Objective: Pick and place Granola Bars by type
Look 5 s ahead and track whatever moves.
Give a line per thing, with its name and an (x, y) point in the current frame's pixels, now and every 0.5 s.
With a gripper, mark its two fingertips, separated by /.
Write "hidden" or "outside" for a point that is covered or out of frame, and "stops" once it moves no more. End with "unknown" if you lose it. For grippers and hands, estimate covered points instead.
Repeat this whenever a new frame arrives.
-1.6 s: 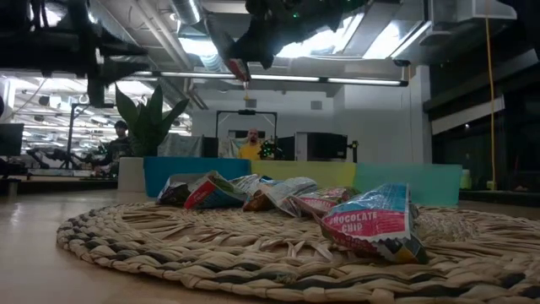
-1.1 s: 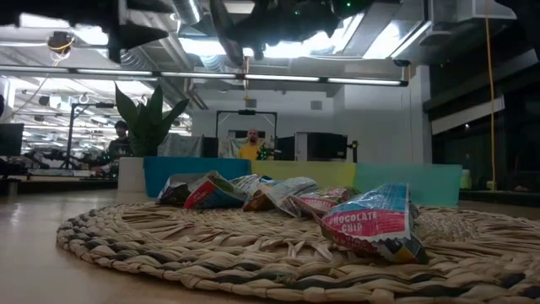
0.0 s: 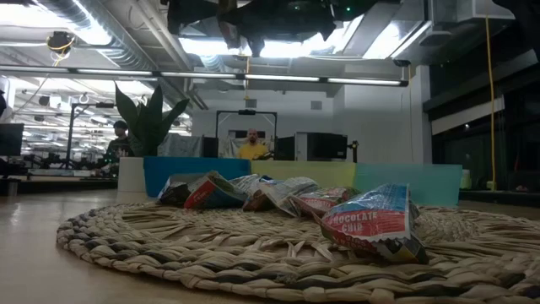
red granola bar: (229, 24) (229, 21) (230, 19) (230, 19) (225, 20) (209, 24) (208, 36) (218, 90) (215, 140) (211, 169) hidden
robot's left gripper: (229, 9)/outside (230, 5)/outside outside outside outside (212, 1)/outside (212, 19)/(212, 18) (227, 83)/(228, 83) (229, 145)/(229, 144) (225, 172)/(226, 172) (220, 179)/(223, 177)
robot's right gripper: (222, 14)/(221, 18) (221, 3)/(220, 8) outside/(221, 4) outside/(219, 15) (251, 10)/(244, 33) (312, 37)/(310, 52) (329, 18)/(329, 30) outside/(359, 14) (369, 1)/(367, 15) stops

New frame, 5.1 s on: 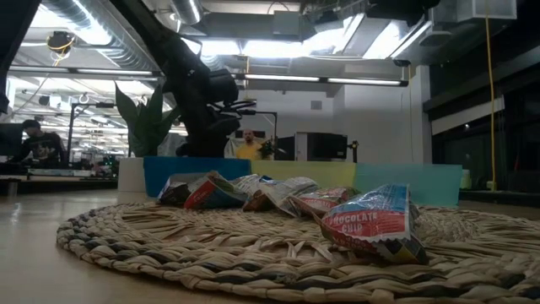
robot's left gripper: (220, 178)/(224, 177) (227, 125)/(234, 118) (208, 74)/(213, 62) (186, 58)/(185, 42) (166, 92)/(171, 77) (198, 121)/(208, 104) (203, 184)/(219, 173) (216, 177)/(227, 168) (188, 167)/(200, 158) (186, 175)/(208, 162) (185, 192)/(209, 181)
robot's right gripper: (370, 1)/(367, 14) (369, 1)/(367, 14) (369, 3)/(368, 17) (369, 3)/(367, 17) (372, 9)/(370, 23) (372, 10)/(370, 24) (372, 10)/(370, 23) (373, 12)/(370, 24) (372, 13)/(370, 25) (366, 23)/(364, 34) (366, 24)/(364, 34)

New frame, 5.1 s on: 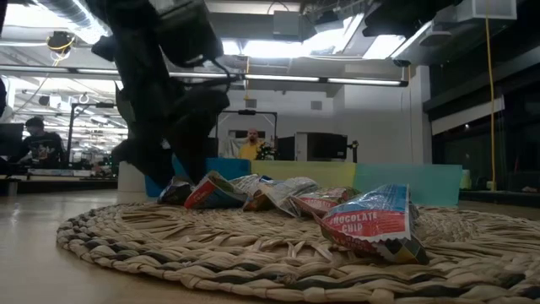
purple and silver granola bar: (181, 191) (201, 177) (221, 164) (263, 121) (301, 51) (300, 25) (317, 14) (328, 8) (331, 6) (332, 5) (342, 5)
robot's left gripper: (181, 200)/(203, 191) (187, 202)/(195, 199) (219, 177)/(222, 176) (267, 126)/(268, 124) (303, 56)/(305, 55) (299, 24)/(300, 23) outside outside outside outside (293, 0)/outside
robot's right gripper: (366, 24)/(364, 34) (366, 24)/(364, 34) (366, 24)/(364, 34) (366, 24)/(364, 34) (362, 16)/(361, 29) outside/(344, 0) outside outside outside outside outside

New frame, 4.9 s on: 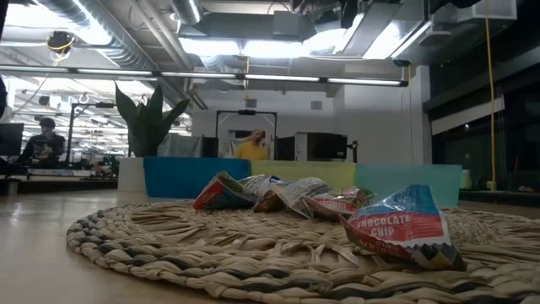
purple and silver granola bar: (336, 5) (367, 3) (391, 10) (411, 30) (419, 66) (404, 97) (395, 134) (389, 171) (388, 182) (388, 187) hidden
robot's left gripper: outside (282, 12)/(290, 1) (280, 13)/(289, 2) (282, 12)/outside (286, 7)/outside (287, 7)/outside (287, 3)/outside (286, 2)/outside (284, 4)/outside (274, 13)/(285, 3) (259, 23)/(269, 17)
robot's right gripper: outside outside outside (409, 16)/(411, 18) (415, 53)/(417, 53) (394, 91)/(397, 91) (381, 131)/(383, 131) (384, 170)/(386, 169) (383, 181)/(385, 181) (383, 181)/(386, 180) (381, 165)/(392, 165)

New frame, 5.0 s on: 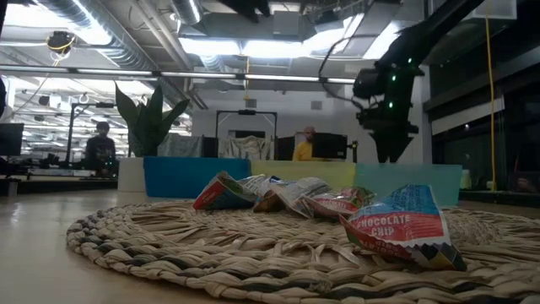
red and blue granola bar: (226, 193) (226, 193) (226, 193) (226, 193) (226, 193) (226, 193) (225, 193) (222, 186) (225, 138) (227, 44) (209, 2)
robot's left gripper: (259, 23)/(269, 17) (226, 49)/(234, 49) (219, 89)/(227, 80) (213, 102)/(215, 88) (229, 130)/(235, 107) (231, 183)/(250, 166) (230, 204)/(250, 192) (233, 202)/(242, 197) (243, 163)/(246, 160) (243, 45)/(245, 40) outside
robot's right gripper: (381, 165)/(392, 165) (366, 97)/(375, 101) (375, 23)/(378, 34) outside/(373, 7) outside/(376, 5) outside stops

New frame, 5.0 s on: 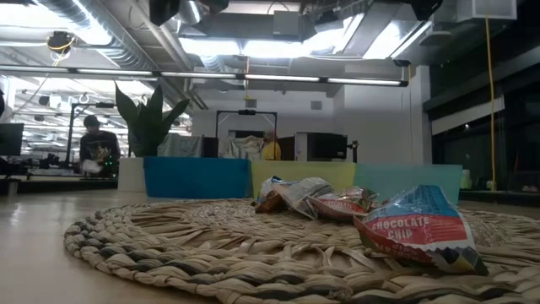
red and blue granola bar: (209, 2) (204, 11) (208, 25) (211, 66) (211, 123) hidden hidden hidden hidden hidden hidden
robot's left gripper: outside (220, 11)/(220, 8) (216, 31)/(217, 29) (226, 72)/(227, 71) (226, 128)/(227, 127) (223, 167)/(224, 167) (218, 176)/(220, 176) (230, 151)/(235, 150) (257, 78)/(261, 69) (264, 47)/(267, 27) (261, 107)/(274, 90)
robot's right gripper: outside outside outside outside outside outside outside/(368, 0) stops

